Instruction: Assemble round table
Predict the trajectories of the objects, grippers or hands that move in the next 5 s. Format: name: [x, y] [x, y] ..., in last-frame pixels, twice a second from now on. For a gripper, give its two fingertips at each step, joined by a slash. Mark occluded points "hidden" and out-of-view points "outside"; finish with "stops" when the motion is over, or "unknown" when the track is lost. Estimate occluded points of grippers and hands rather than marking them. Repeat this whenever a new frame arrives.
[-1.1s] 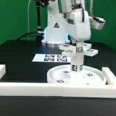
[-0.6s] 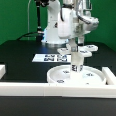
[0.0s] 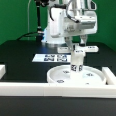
gripper: [82, 49]/[73, 51] [81, 40]/[74, 42] [80, 38]/[80, 39] [78, 39]/[92, 41] [74, 40]/[93, 40] [72, 40]/[92, 40] [69, 44]/[84, 41] [70, 44]/[80, 40] [73, 46]/[83, 43] [71, 50]/[82, 46] [72, 51]/[82, 47]

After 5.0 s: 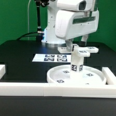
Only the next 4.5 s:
white cross-shaped table base: [78, 50] [77, 50] [76, 50] [76, 50] [75, 50] [75, 50] [75, 50] [76, 50] [77, 50] [78, 50]
white cylindrical table leg: [77, 66] [76, 65] [75, 65] [74, 65] [74, 65] [74, 65] [74, 65] [75, 66] [76, 66] [77, 66]
white round tabletop: [76, 77] [76, 77] [75, 77] [74, 77] [74, 76] [73, 76] [74, 76] [75, 77] [76, 77] [76, 77]
gripper: [72, 51]/[82, 47] [73, 51]/[80, 49] [71, 51]/[79, 49] [68, 50]/[81, 50] [69, 49]/[82, 50] [69, 49]/[80, 51] [73, 49]/[78, 51] [76, 49]/[76, 52] [81, 49]/[75, 52] [82, 48]/[74, 51]

